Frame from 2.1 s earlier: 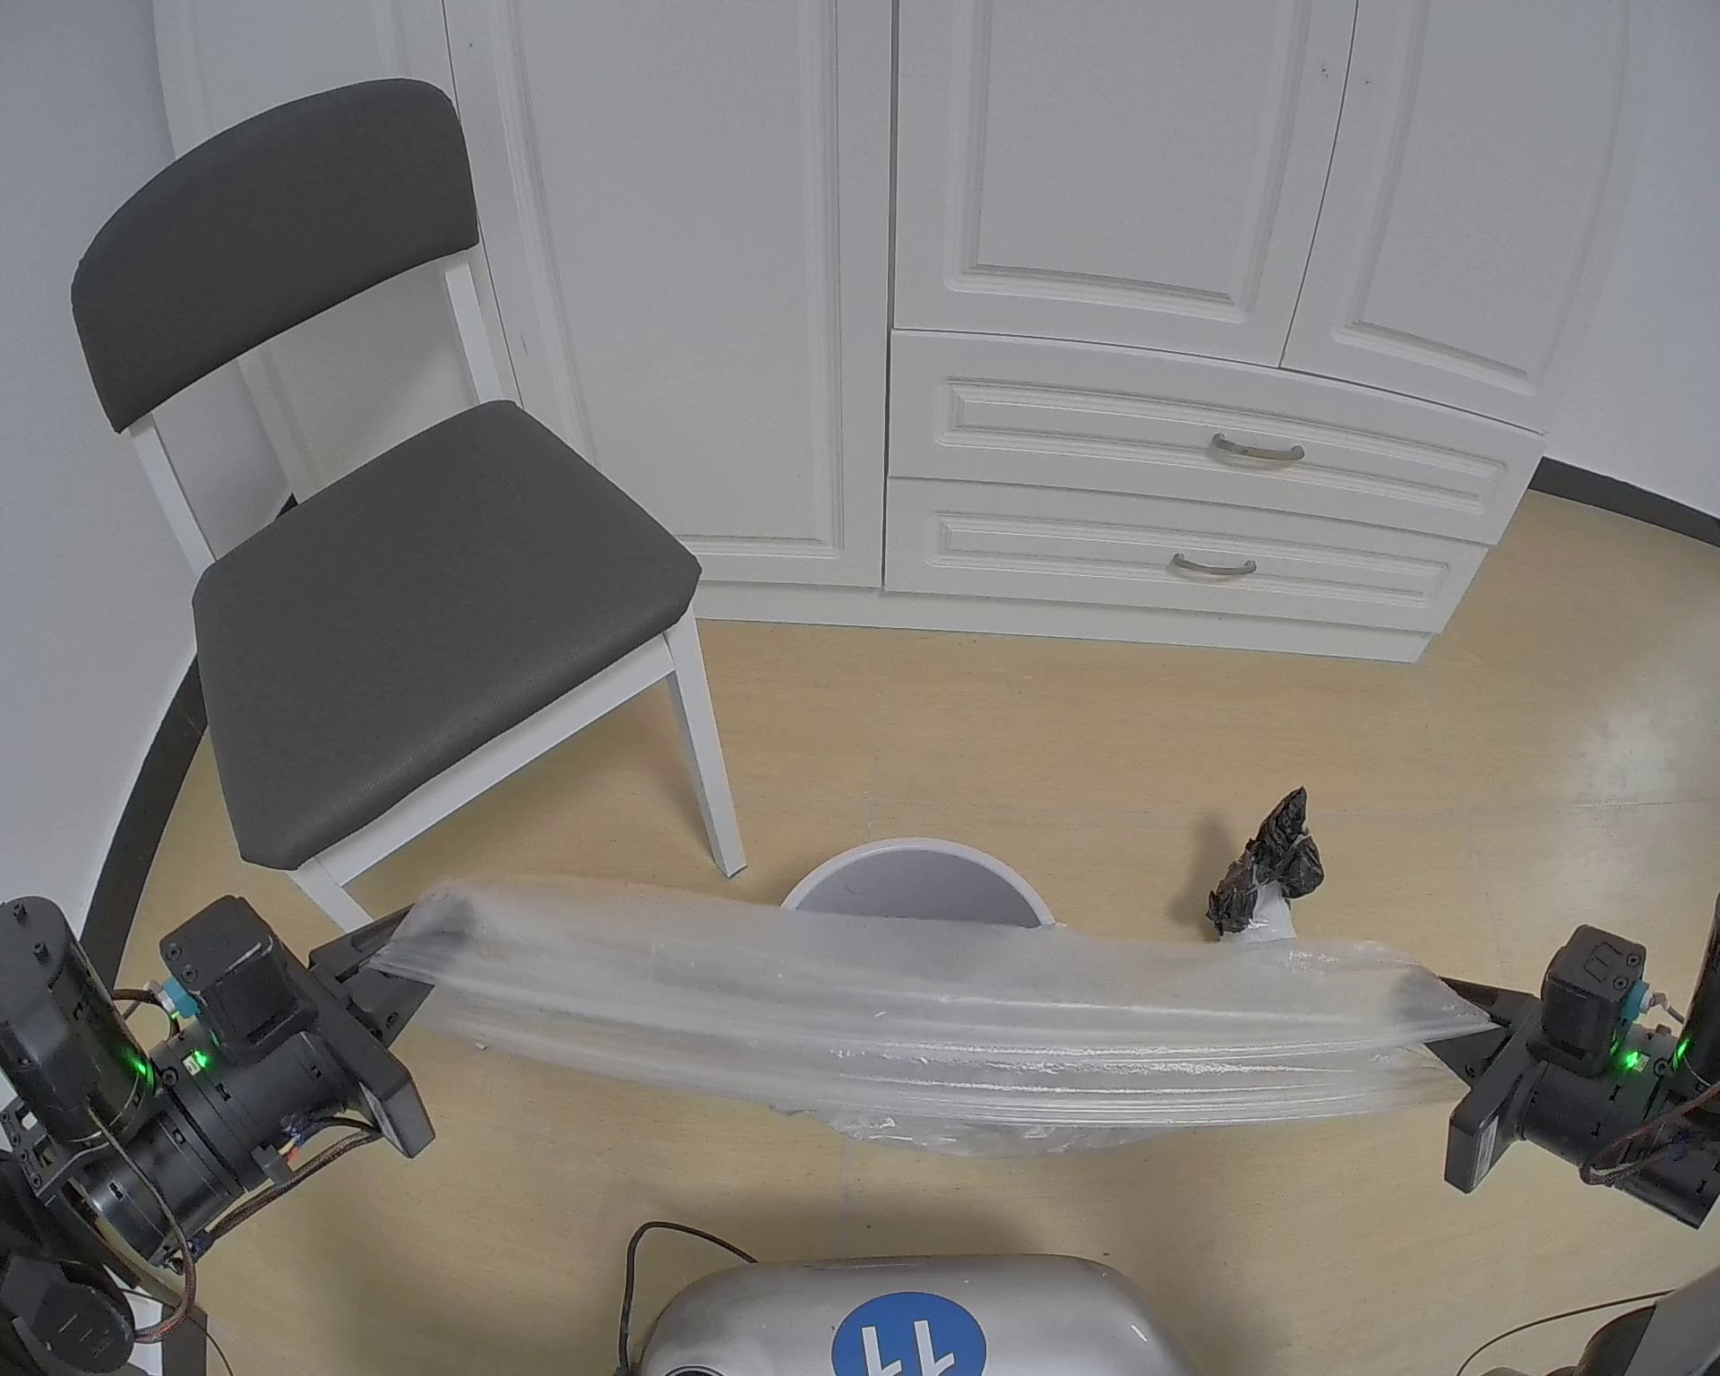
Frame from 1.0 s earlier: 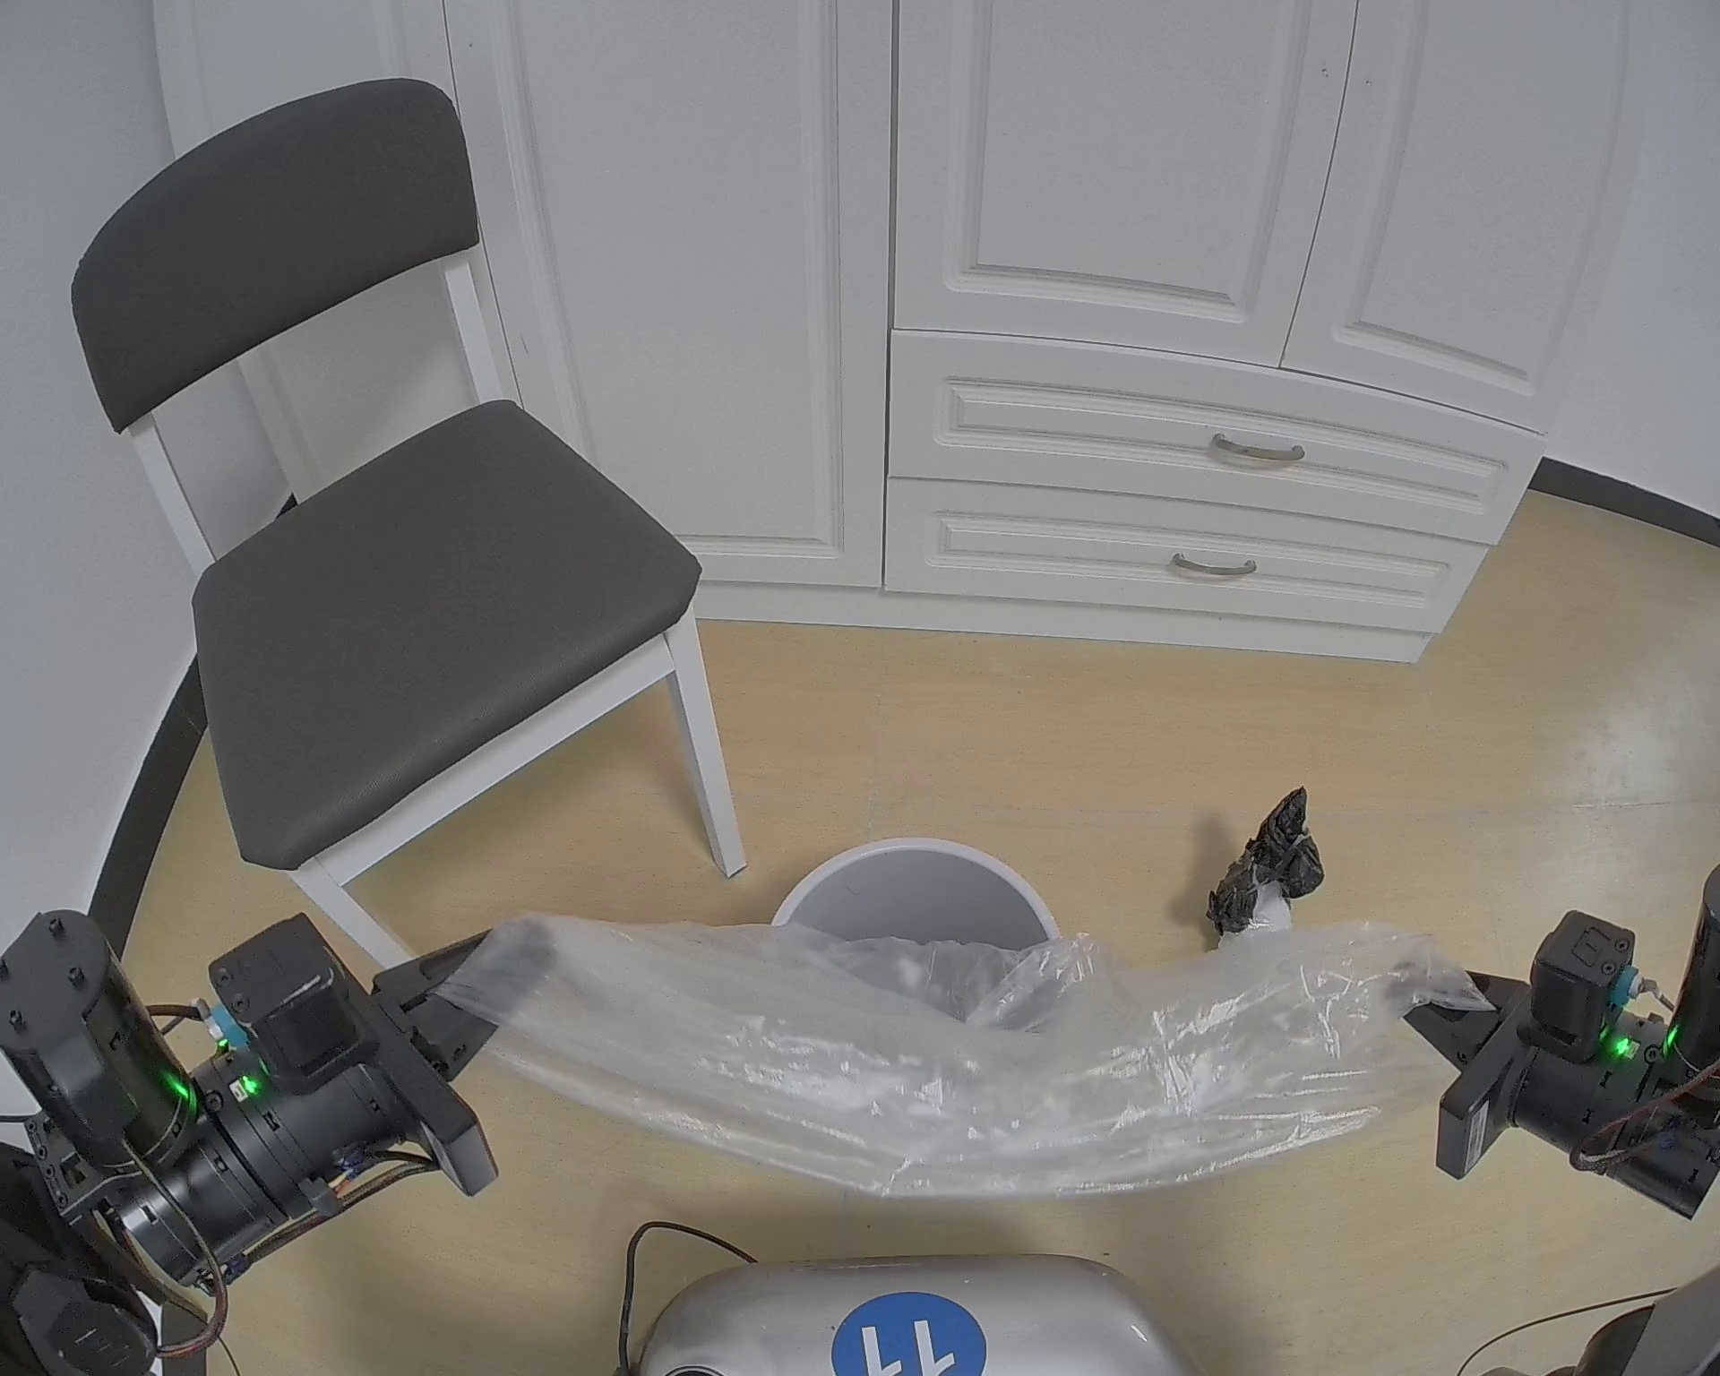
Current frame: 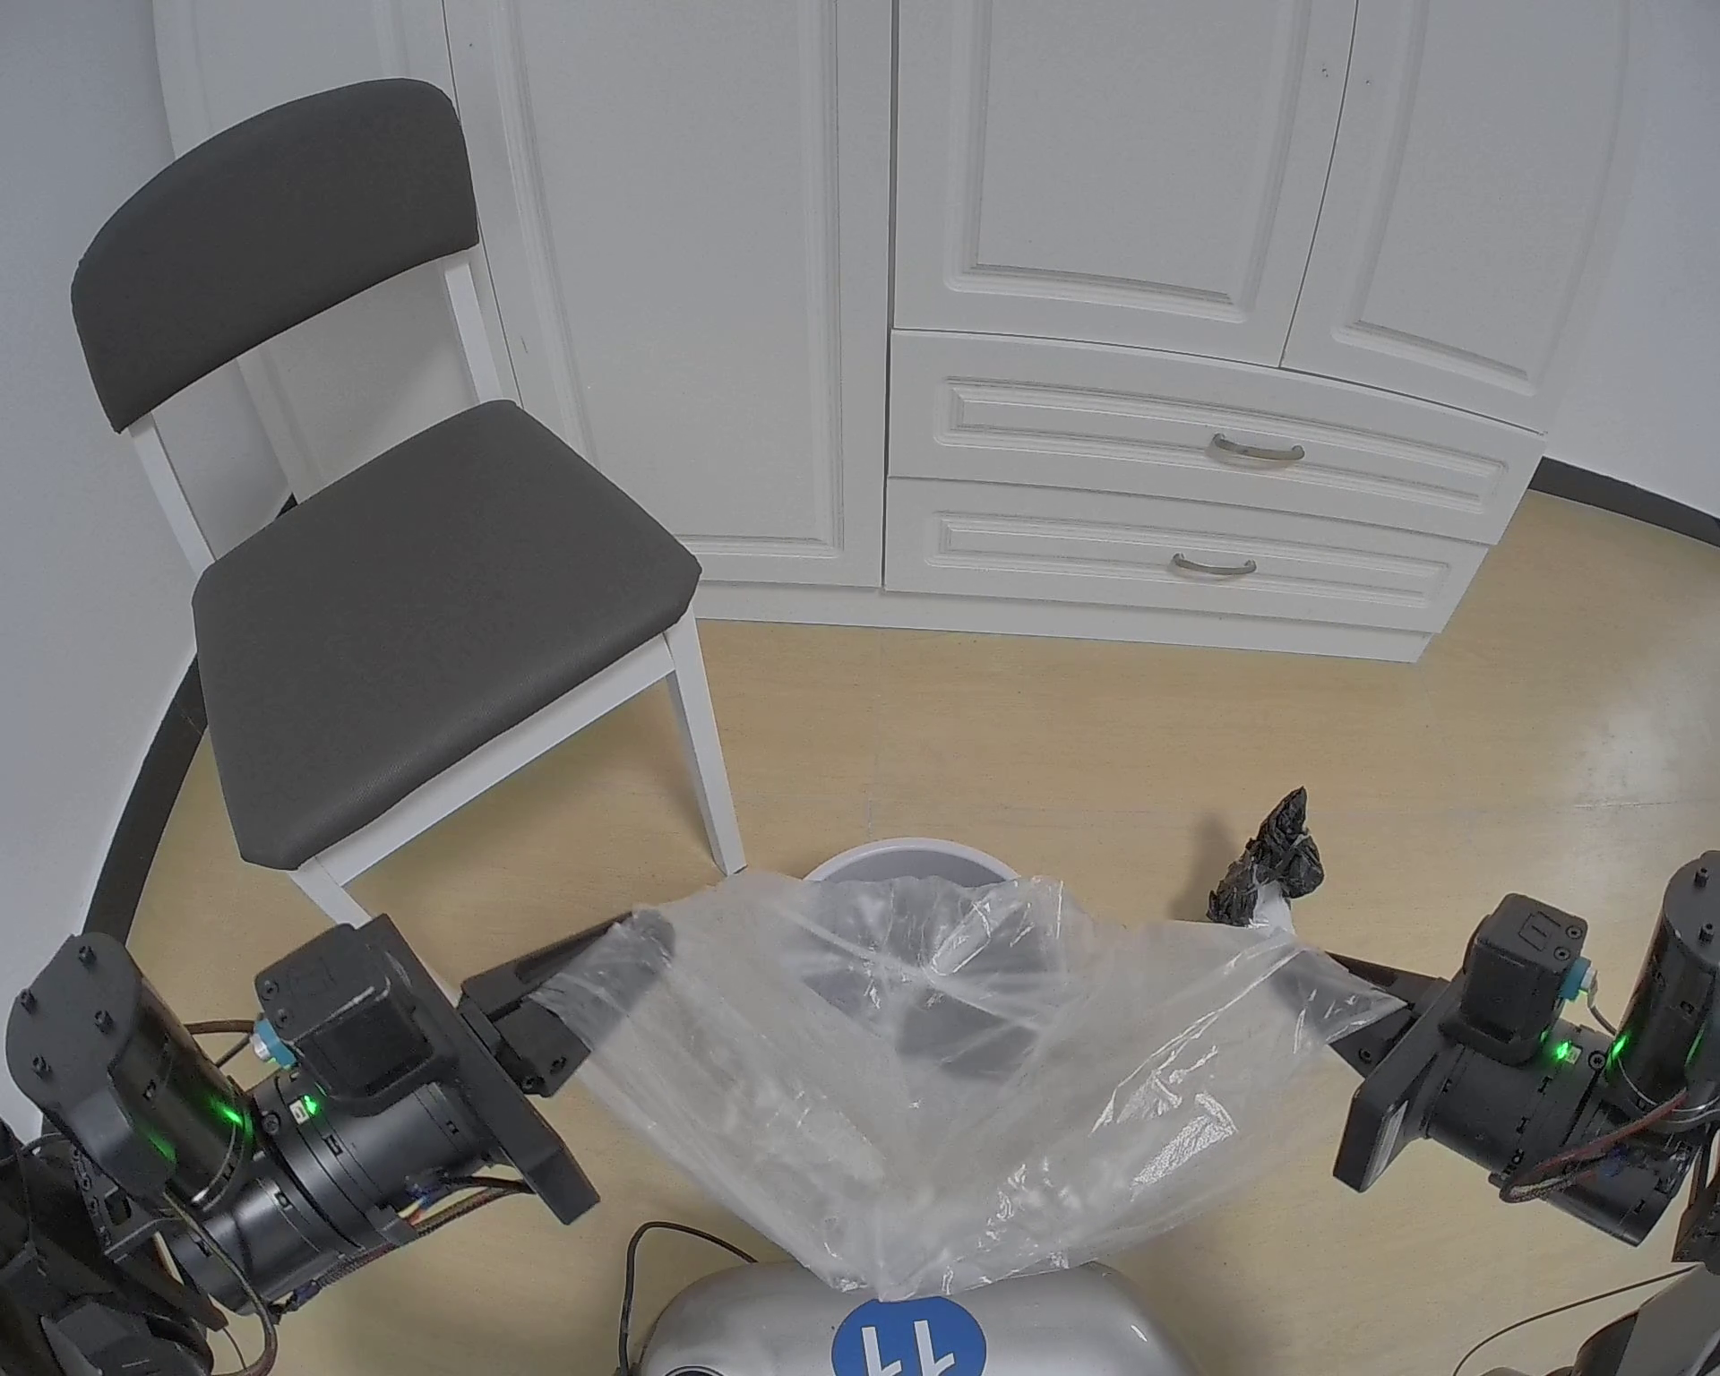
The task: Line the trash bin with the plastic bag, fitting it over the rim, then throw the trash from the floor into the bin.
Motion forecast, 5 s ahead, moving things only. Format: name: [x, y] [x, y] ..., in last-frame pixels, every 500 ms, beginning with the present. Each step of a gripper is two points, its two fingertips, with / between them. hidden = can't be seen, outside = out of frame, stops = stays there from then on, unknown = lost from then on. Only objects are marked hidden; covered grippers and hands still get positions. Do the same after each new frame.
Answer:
clear plastic bag: [954, 1070] [951, 1086] [941, 1091] [924, 1080] [922, 1113] [916, 992] [922, 935] [899, 987] [893, 1016] [882, 991] [879, 984]
robot's left gripper: [654, 927]/[663, 935] [698, 962]/[708, 970] [722, 953]/[732, 962] [728, 996]/[738, 1005] [751, 936]/[761, 943] [752, 677]/[760, 674] [786, 683]/[793, 679] [898, 789]/[906, 786] [969, 892]/[977, 890] [948, 892]/[955, 891] [925, 865]/[932, 862]
robot's right gripper: [1279, 969]/[1287, 963] [1230, 999]/[1238, 992] [1149, 952]/[1157, 946] [1116, 991]/[1124, 986] [1107, 1006]/[1116, 1001] [1120, 850]/[1128, 853] [1088, 851]/[1095, 854] [1007, 897]/[1014, 901] [963, 956]/[970, 958] [941, 915]/[946, 918] [915, 990]/[920, 992]

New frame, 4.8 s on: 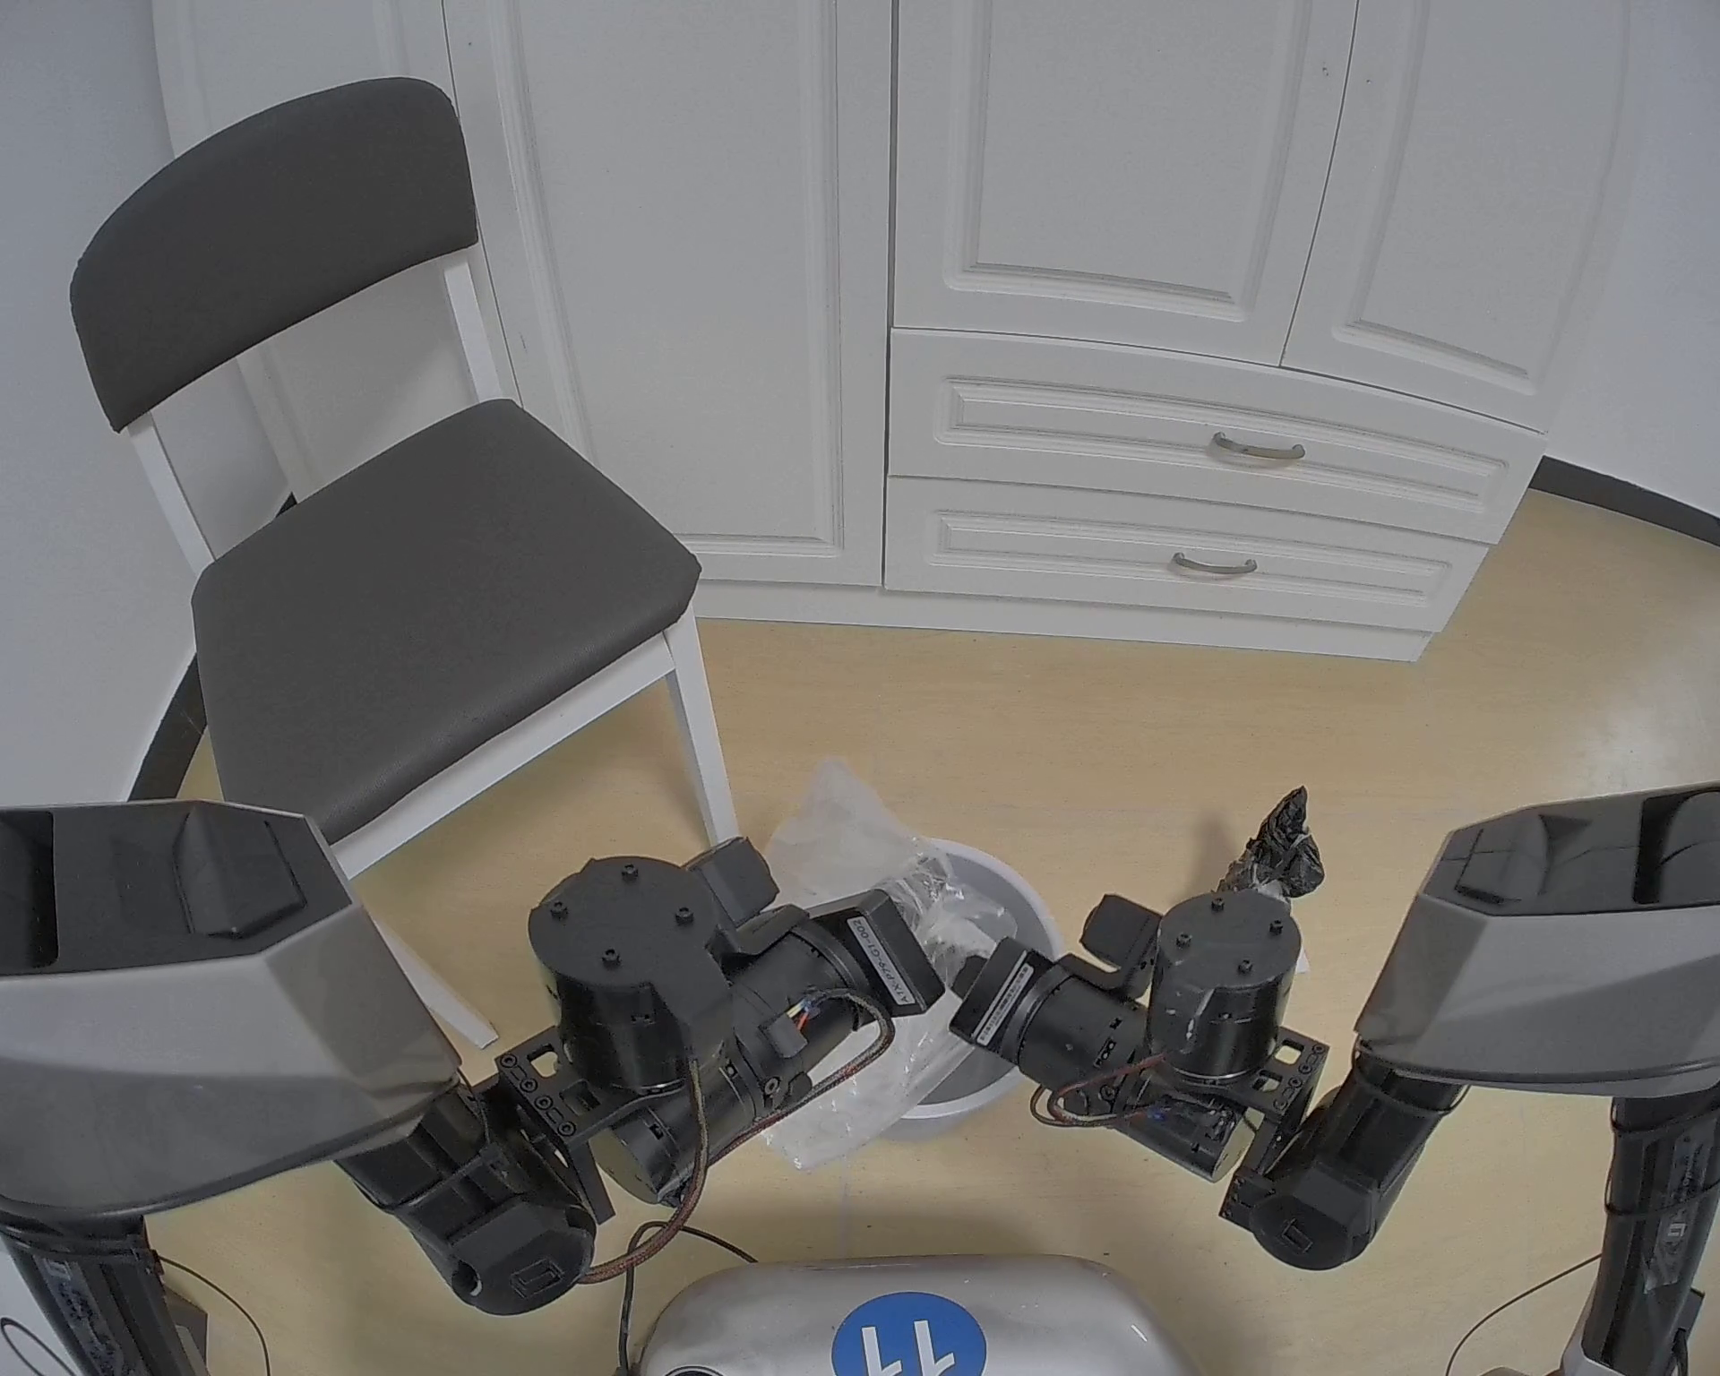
clear plastic bag: [873, 967] [887, 1008] [917, 1008] [938, 1009] [922, 1019] [940, 1020] [954, 1021] [956, 1021] [958, 1021] [952, 1019] [933, 1013]
robot's left gripper: [928, 870]/[935, 868] [951, 895]/[959, 893] [990, 940]/[998, 939] [999, 987]/[1007, 986] [994, 937]/[1001, 935] [1058, 932]/[1065, 931] [1102, 960]/[1109, 959] [1034, 999]/[1041, 997] [965, 942]/[972, 939] [791, 879]/[797, 876] [755, 851]/[761, 848]
robot's right gripper: [917, 942]/[921, 944] [959, 992]/[963, 995] [1062, 920]/[1065, 923] [1082, 886]/[1085, 889] [1005, 968]/[1009, 971] [1026, 971]/[1031, 974] [1054, 937]/[1058, 940] [1057, 878]/[1061, 881] [1042, 923]/[1046, 925] [1036, 876]/[1040, 879] [961, 866]/[964, 868]

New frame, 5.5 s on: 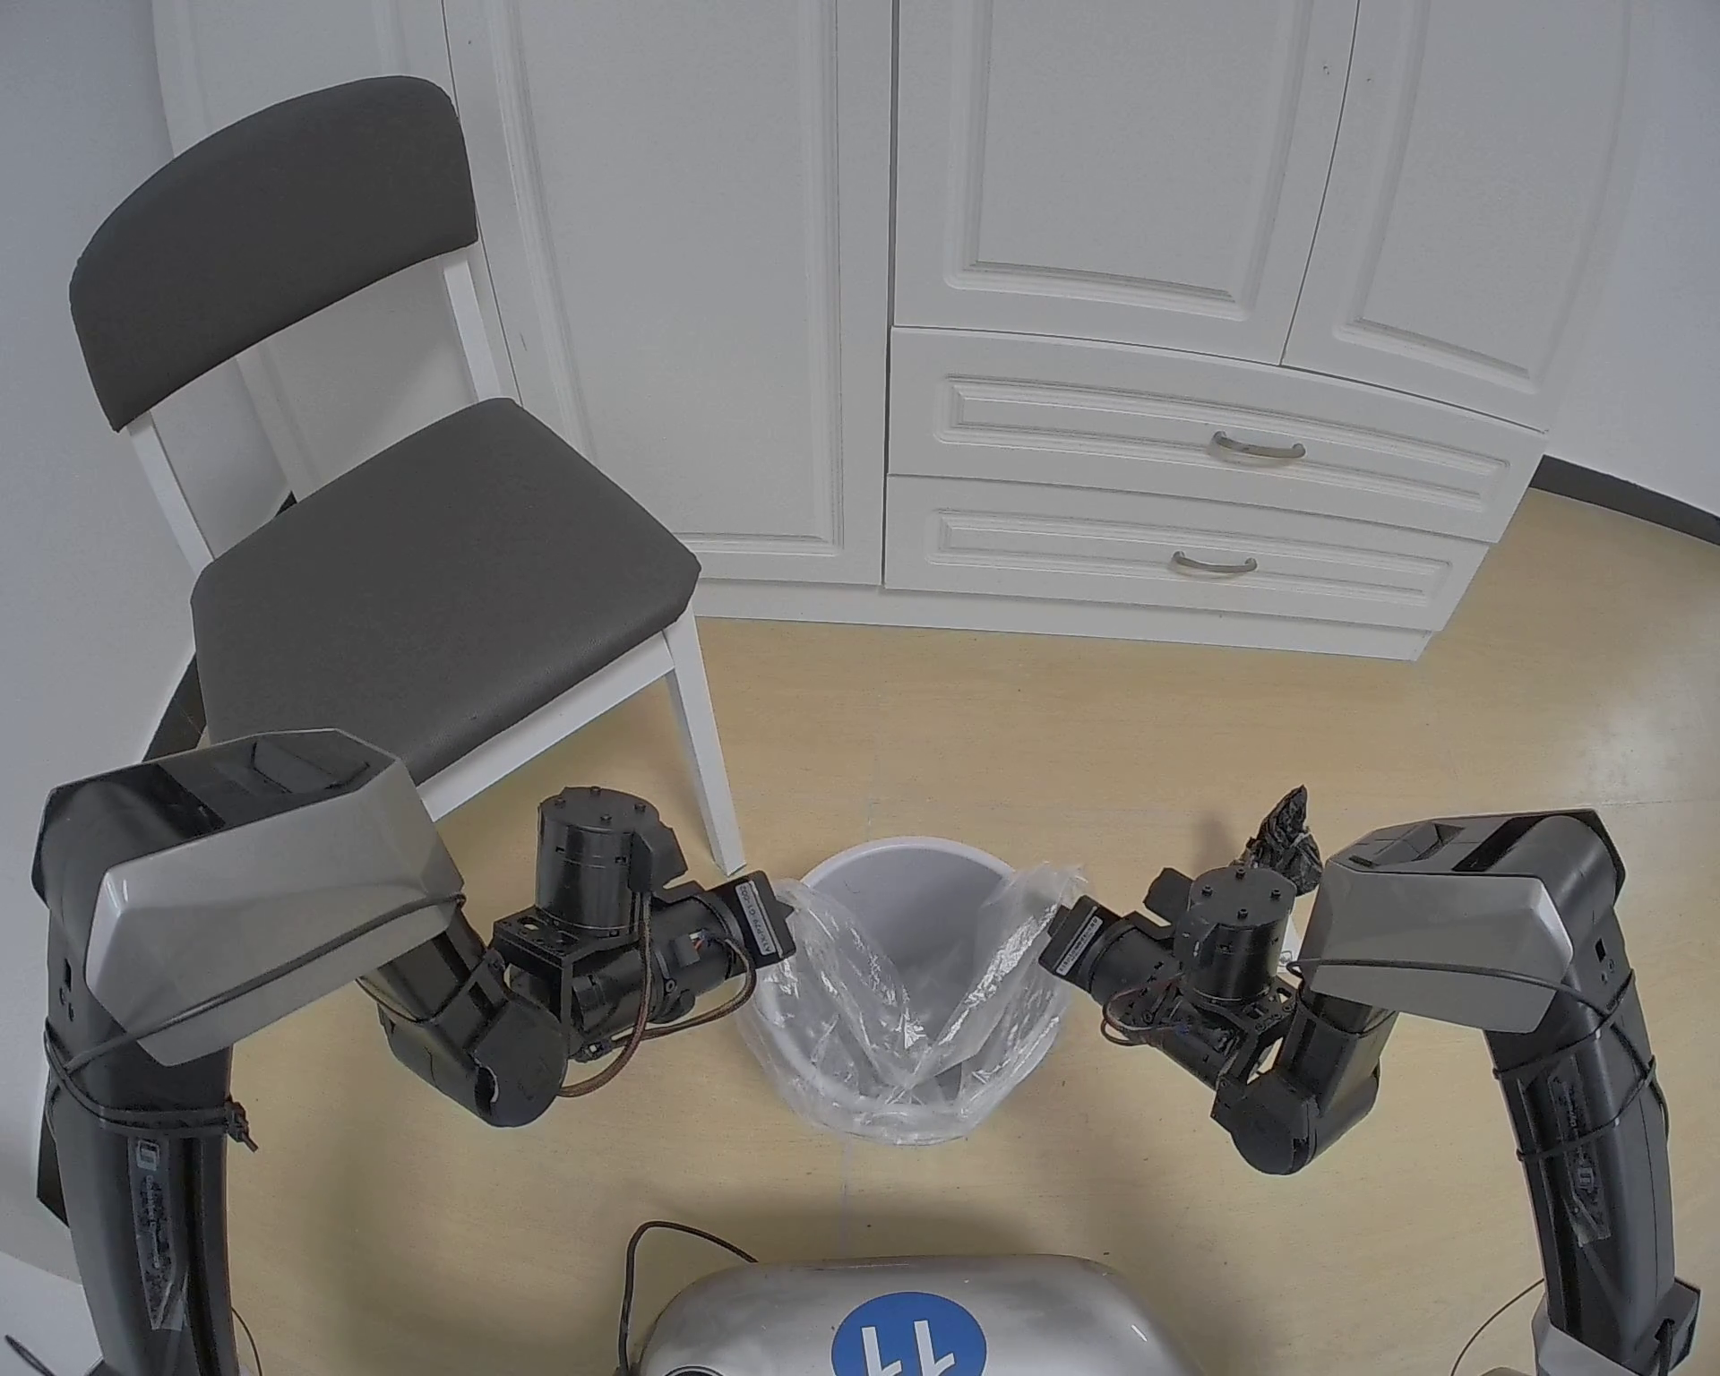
clear plastic bag: [914, 1008] [912, 1030] [915, 1048] [916, 1044] [916, 1043] [920, 1046] [951, 1048] stops
robot's left gripper: [786, 900]/[792, 898] [726, 938]/[733, 937] [699, 974]/[706, 974] [716, 972]/[722, 972] [721, 955]/[726, 955] stops
robot's right gripper: [1027, 898]/[1031, 901] [1073, 955]/[1077, 955] [1101, 1038]/[1106, 1037] [1099, 1013]/[1104, 1012] [1108, 986]/[1113, 986] [1067, 1007]/[1157, 1001] [1146, 1100]/[1169, 1047] [1229, 1087]/[1241, 1035] [1229, 1033]/[1257, 982] [1182, 917]/[1262, 865] [1012, 1009]/[1139, 913]

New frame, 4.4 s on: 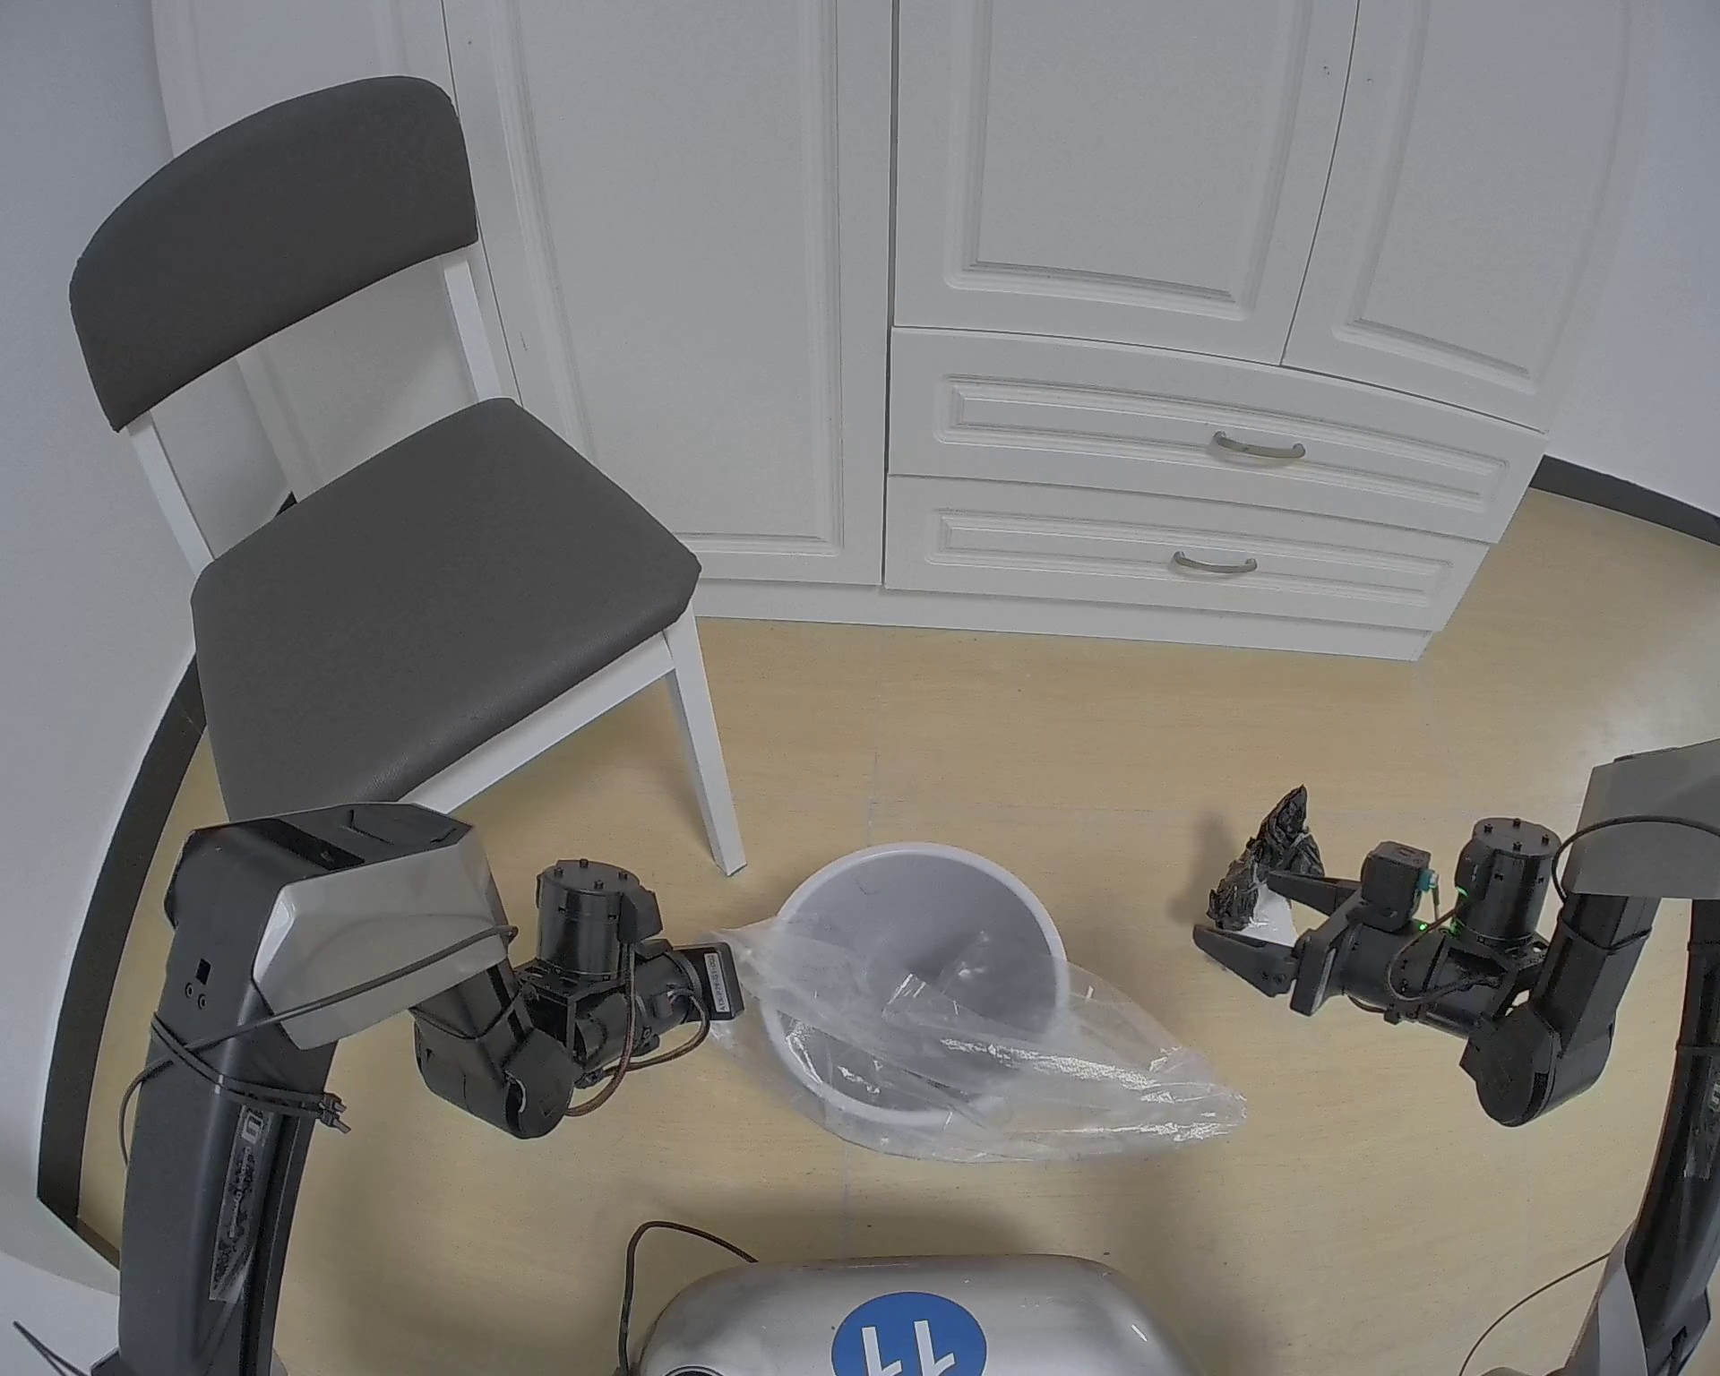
clear plastic bag: [967, 1048] [962, 1048] [942, 1047] [932, 1047] [926, 1032] [922, 997] [931, 962] [948, 944] [946, 952] stops
robot's left gripper: [724, 952]/[729, 951] [725, 951]/[731, 950] [681, 959]/[784, 954] [681, 961]/[784, 956] [682, 958]/[785, 953] [682, 959]/[786, 954] [681, 946]/[784, 946] [688, 916]/[791, 920] [688, 916]/[790, 921] [637, 1005]/[741, 1038] [628, 933]/[737, 950]
robot's right gripper: [1202, 933]/[1272, 883] [1047, 953]/[1174, 872] [975, 1124]/[1089, 1016] [963, 1178]/[1071, 1068] [987, 1081]/[1045, 1035] [1019, 951]/[1026, 948] [1013, 795]/[1019, 794] [1003, 775]/[1087, 798] [979, 808]/[1091, 820] [1025, 826]/[1144, 825] [1059, 845]/[1174, 841]

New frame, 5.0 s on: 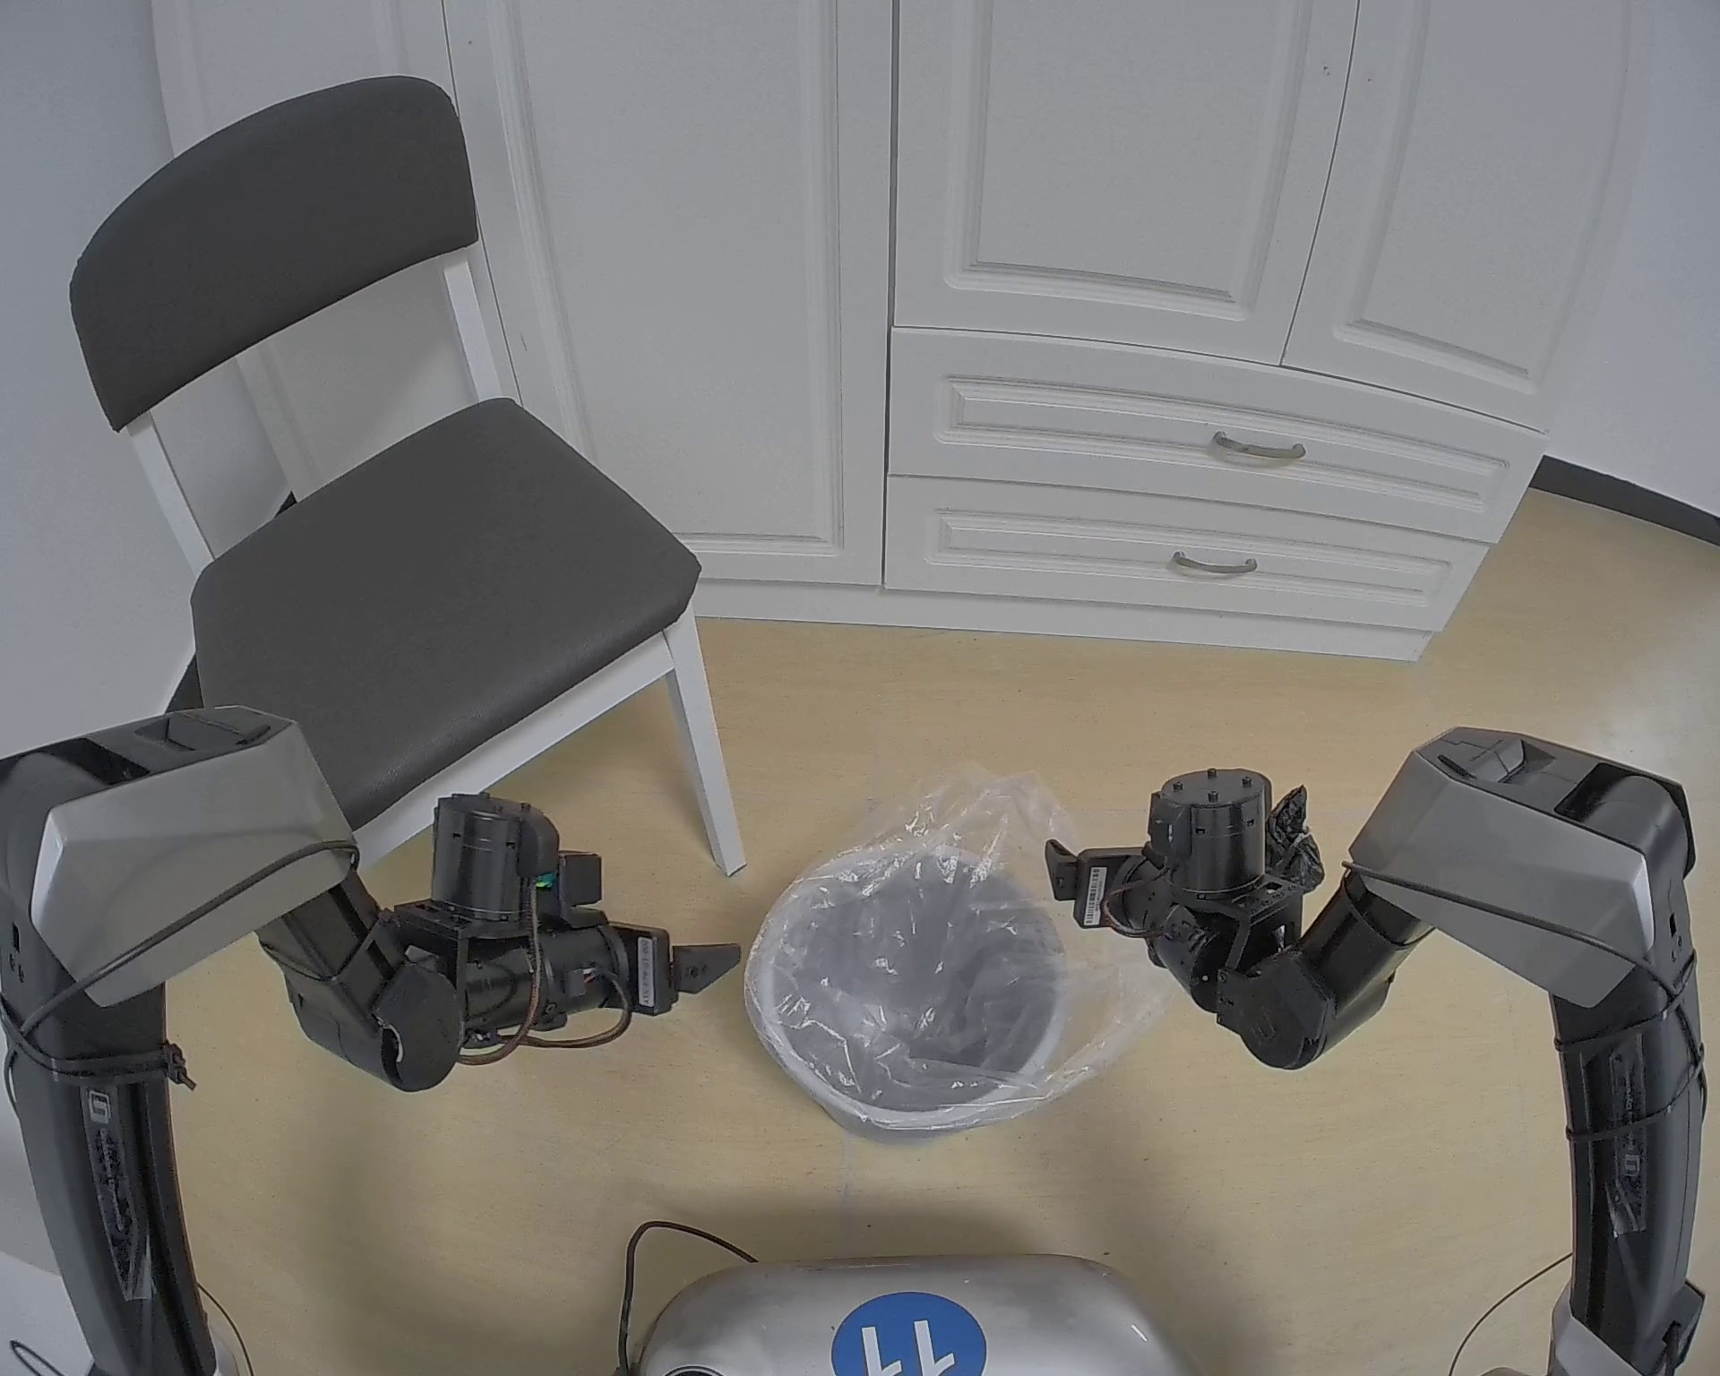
clear plastic bag: [949, 959] [947, 959] [946, 959] [938, 946] [935, 952] [927, 964] [916, 980] [906, 989] [896, 996] [893, 1003] [903, 1011]
robot's left gripper: [628, 933]/[737, 950] [688, 945]/[797, 953] [664, 921]/[775, 919] [627, 902]/[732, 887] [624, 907]/[728, 892] [625, 924]/[728, 911] [600, 954]/[708, 956] [588, 976]/[697, 1004] [595, 1011]/[700, 1049] [589, 1033]/[691, 1081] [593, 1038]/[695, 1084]
robot's right gripper: [1059, 845]/[1174, 841] [1107, 852]/[1213, 854] [1064, 827]/[1167, 846] [1032, 810]/[1131, 837] [1053, 794]/[1147, 825] [1058, 843]/[1152, 870] [1062, 867]/[1157, 891] [1083, 851]/[1184, 867] [978, 917]/[1093, 916] [982, 1023]/[1099, 989] [1010, 1092]/[1121, 1039]

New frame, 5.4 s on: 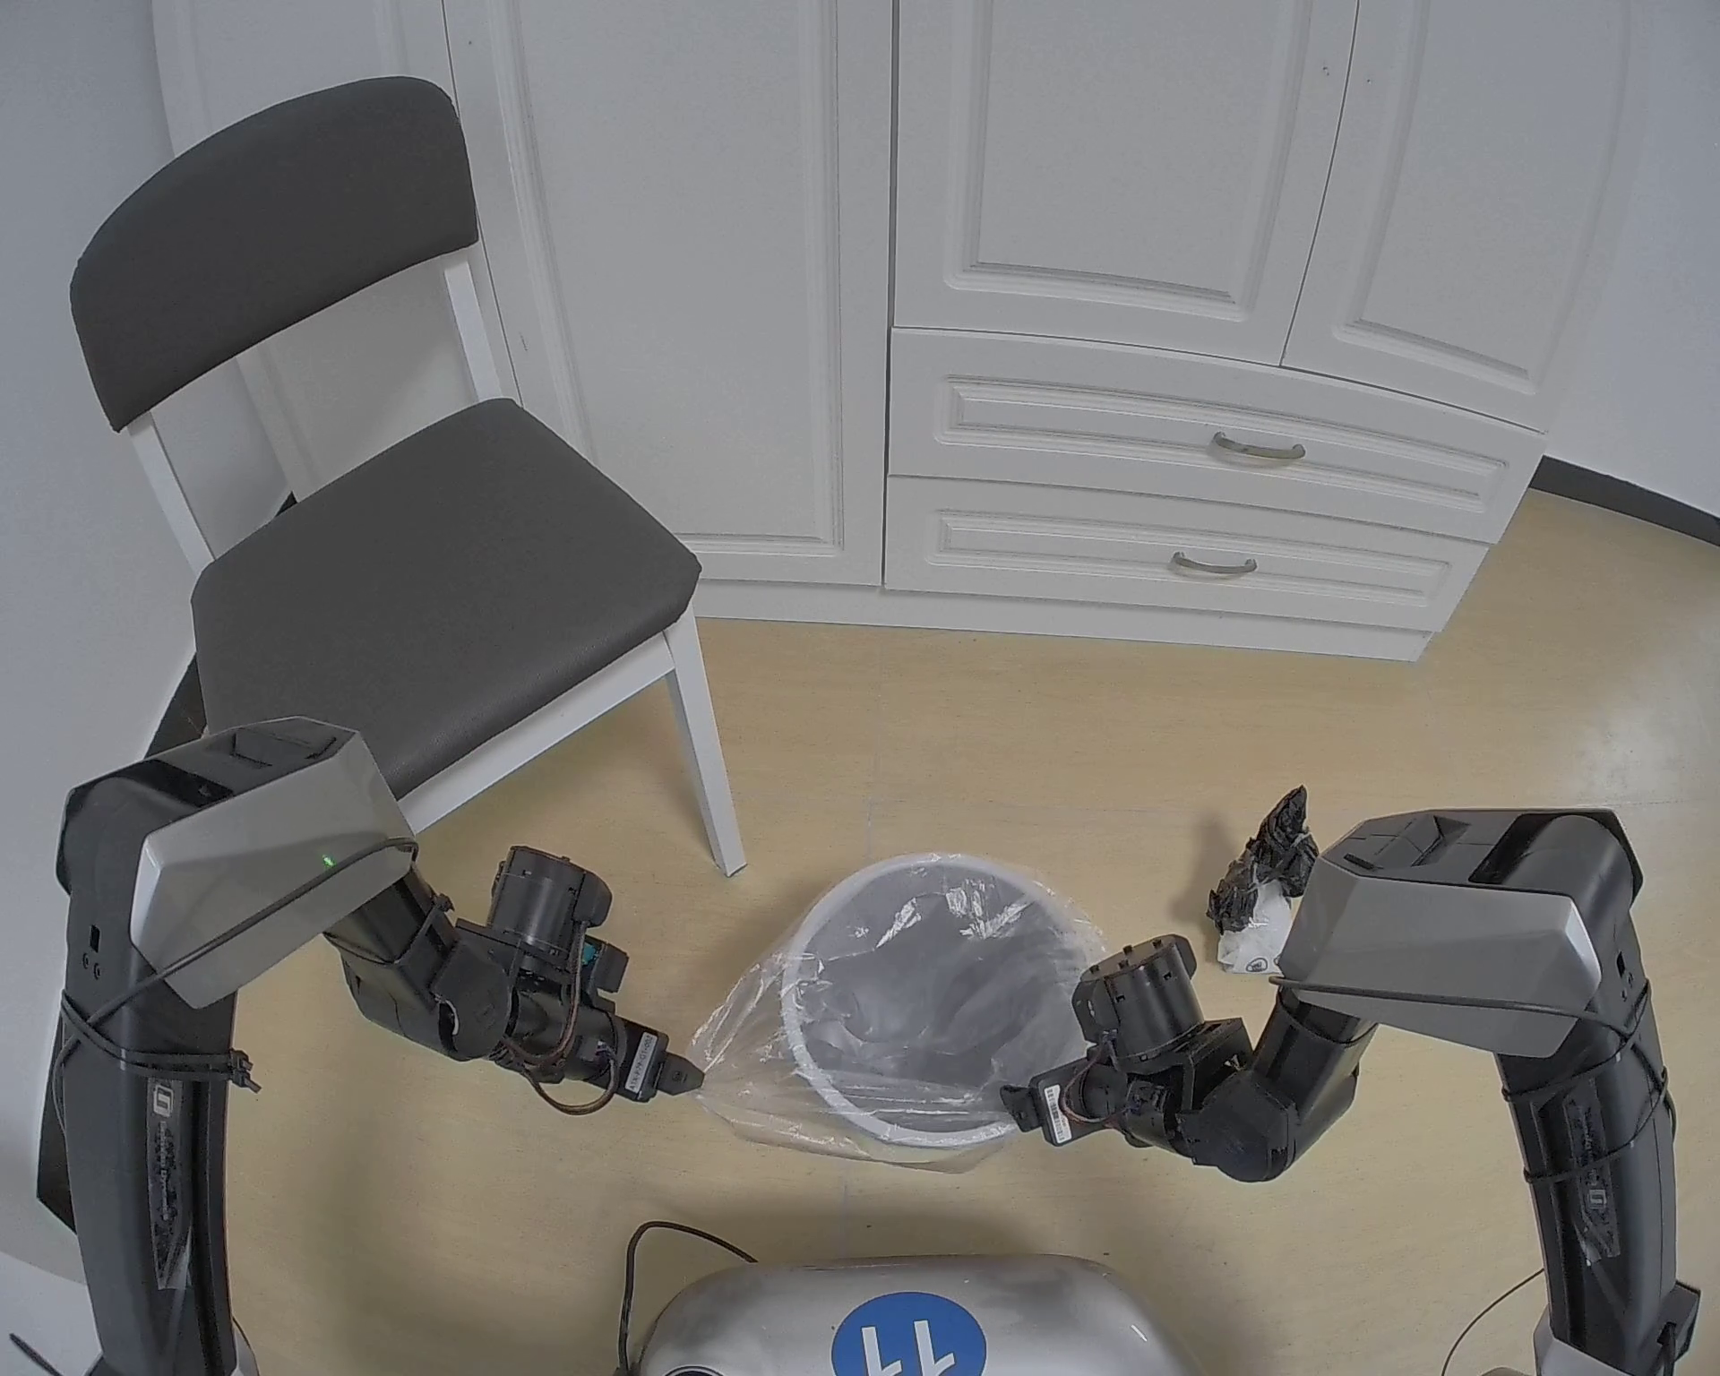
clear plastic bag: [911, 1016] [900, 989] [895, 973] [891, 971] [898, 988] [905, 1003] [906, 1005] [883, 984] [880, 953] [900, 925] [941, 925]
light grey trash bin: [935, 1002] [922, 989] [919, 989] [919, 989] [919, 989] [919, 989] [919, 989] [898, 975] [895, 949] [914, 922] [946, 922]
robot's left gripper: [593, 1034]/[697, 1075] [621, 1002]/[731, 1027] [617, 988]/[728, 1008] [613, 980]/[724, 996] [604, 994]/[715, 1019] [600, 1016]/[709, 1054] [596, 1034]/[701, 1083] [598, 1029]/[703, 1077] [599, 1021]/[704, 1068] [601, 1019]/[707, 1065] [646, 1000]/[757, 1031]
robot's right gripper: [1014, 1092]/[1123, 1048] [1011, 999]/[1122, 976] [981, 921]/[1088, 926] [954, 875]/[1053, 905] [1025, 973]/[1133, 957] [1055, 1039]/[1159, 995] [1066, 1126]/[1162, 1060] [1031, 1064]/[1137, 1033] [1004, 979]/[1111, 978] [1063, 906]/[1162, 921] [1114, 963]/[1215, 956]

